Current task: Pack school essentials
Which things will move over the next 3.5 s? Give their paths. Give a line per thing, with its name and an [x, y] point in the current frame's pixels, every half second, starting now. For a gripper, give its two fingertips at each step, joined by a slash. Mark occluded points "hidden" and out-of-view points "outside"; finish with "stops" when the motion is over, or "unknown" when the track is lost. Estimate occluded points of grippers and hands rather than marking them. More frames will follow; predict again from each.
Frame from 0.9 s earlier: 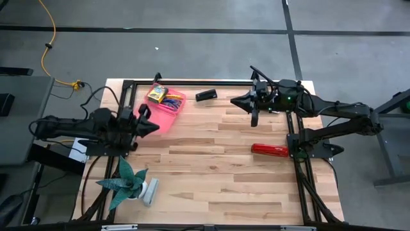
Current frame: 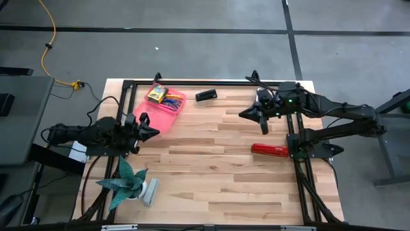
robot's right gripper: [239, 115]/[239, 115] [261, 122]/[261, 122] [262, 130]/[262, 130] [257, 131]/[257, 131] stops

